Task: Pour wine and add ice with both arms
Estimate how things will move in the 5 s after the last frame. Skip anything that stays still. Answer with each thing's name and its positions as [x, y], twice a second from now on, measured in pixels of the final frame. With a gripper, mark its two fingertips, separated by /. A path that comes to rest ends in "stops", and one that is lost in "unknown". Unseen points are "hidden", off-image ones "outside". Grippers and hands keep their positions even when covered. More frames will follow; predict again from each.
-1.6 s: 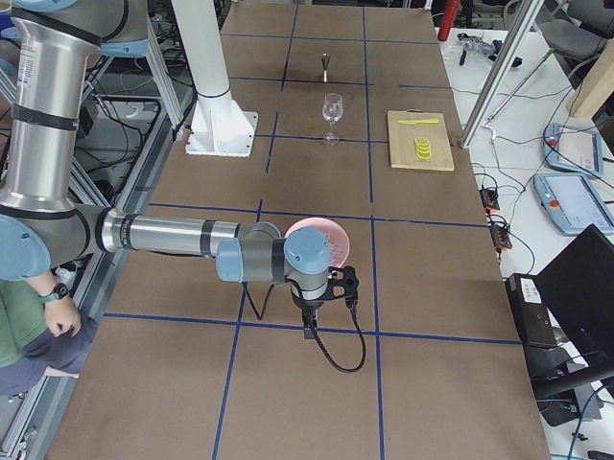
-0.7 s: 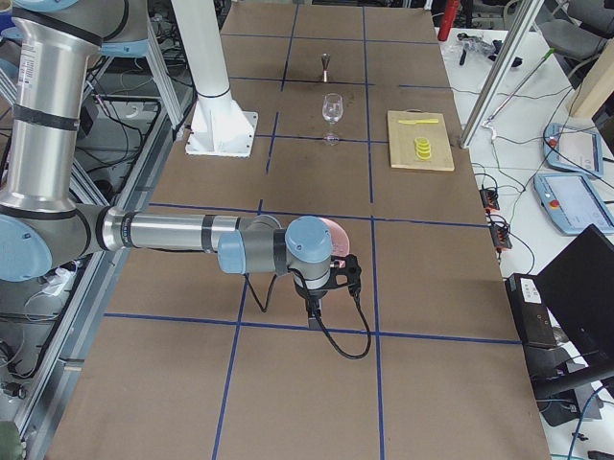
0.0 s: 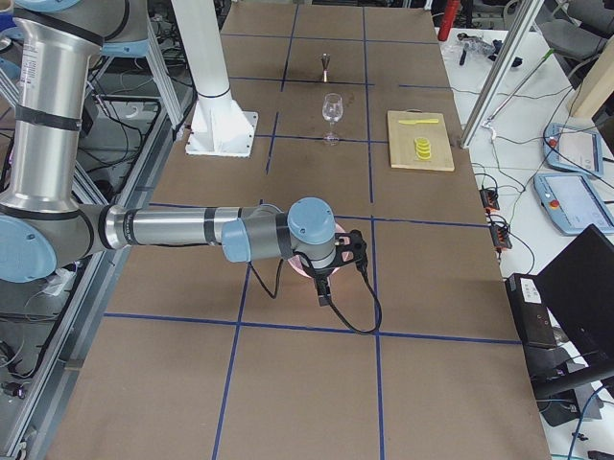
robot's left gripper: outside outside outside [358, 9]/[350, 17] [343, 34]/[338, 43] [332, 46]/[327, 56] [327, 54]/[323, 64] [326, 61]/[322, 72] [326, 67]/[322, 78] stops

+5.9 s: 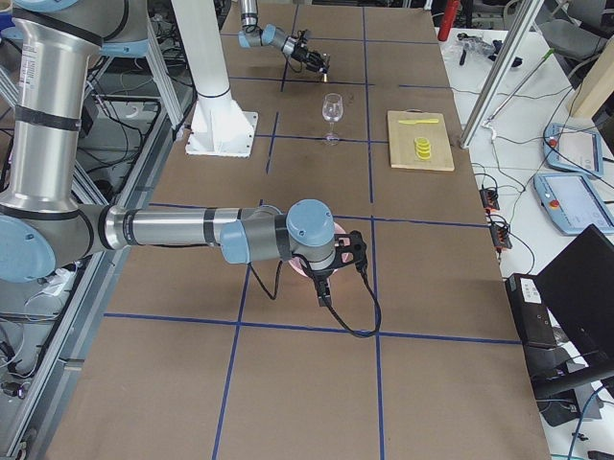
steel jigger: [325, 68] [326, 66] [326, 63] [329, 68] [332, 73] [335, 77] [336, 83] [337, 85] [339, 84] stops
robot's left gripper: [327, 71]/[326, 75] [328, 70]/[327, 72] [328, 68]/[327, 70] [331, 72]/[329, 74] [337, 76]/[335, 79] [339, 85]/[337, 88] [340, 92]/[338, 95] [342, 92]/[339, 96] [343, 90]/[341, 94] [346, 86]/[343, 90] [347, 82]/[345, 87]

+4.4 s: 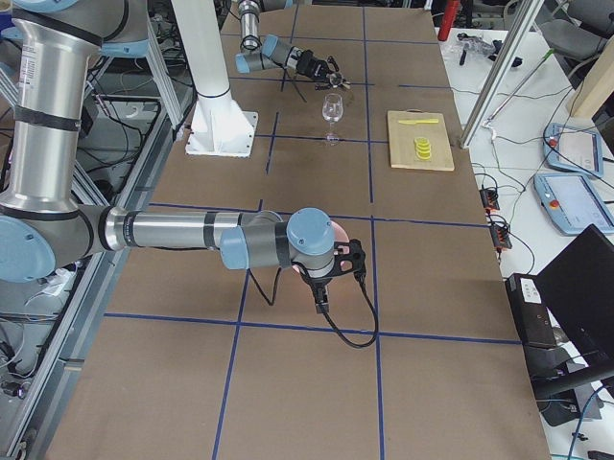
steel jigger: [341, 82] [341, 80] [342, 78] [343, 75] [343, 73] [344, 71] [344, 68] [343, 63] [342, 58] [339, 54] [336, 52]
robot's left gripper: [345, 86]/[343, 91] [347, 83]/[345, 87] [348, 80]/[346, 85] [348, 78]/[347, 82] [349, 75]/[348, 79] [349, 74]/[348, 78] [350, 69]/[348, 73] [351, 65]/[350, 70] [348, 60]/[346, 65] [343, 60]/[340, 64] [337, 50]/[334, 53]

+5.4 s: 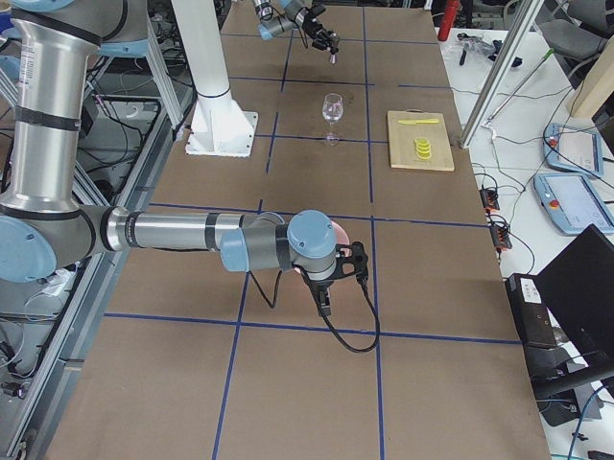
steel jigger: [333, 49] [340, 51] [338, 56] [334, 62] [332, 65] stops
robot's left gripper: [336, 55]/[333, 57] [341, 56]/[339, 58] [343, 60]/[341, 62] [338, 67]/[336, 69] [334, 71]/[332, 73] [332, 73]/[330, 75] [331, 74]/[329, 76] [332, 73]/[329, 76] [333, 68]/[325, 76] [335, 60]/[327, 68] [341, 51]/[333, 60]

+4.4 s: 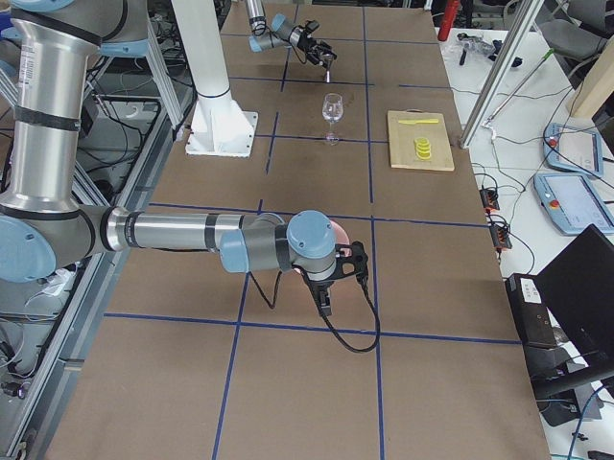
robot's left gripper: [335, 61]/[327, 69] [340, 52]/[332, 61] [355, 41]/[345, 51] [376, 15]/[366, 28] outside/[370, 1] outside outside outside outside stops
robot's right gripper: [321, 273]/[325, 307] [321, 273]/[325, 307] [321, 273]/[326, 307] [321, 273]/[326, 307] [321, 273]/[325, 307] [319, 275]/[323, 308] [319, 274]/[323, 308] [326, 258]/[333, 291] [329, 230]/[338, 260] [326, 221]/[329, 249] [318, 228]/[321, 253]

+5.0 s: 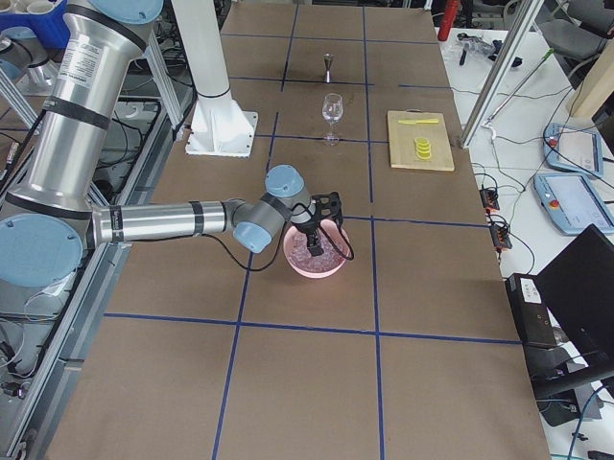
clear ice cube: [327, 252] [327, 252] [327, 252] [327, 252] [329, 247] [332, 239] [335, 231] [338, 184] [338, 142] [335, 118] [332, 94]
robot's right gripper: [318, 228]/[321, 253] [311, 234]/[320, 253] [307, 237]/[321, 251] [310, 239]/[324, 252] [312, 244]/[324, 255] [317, 248]/[321, 252] [325, 230]/[330, 235] [337, 179]/[340, 184] [334, 127]/[335, 132] [330, 97]/[330, 101] [332, 91]/[333, 95]

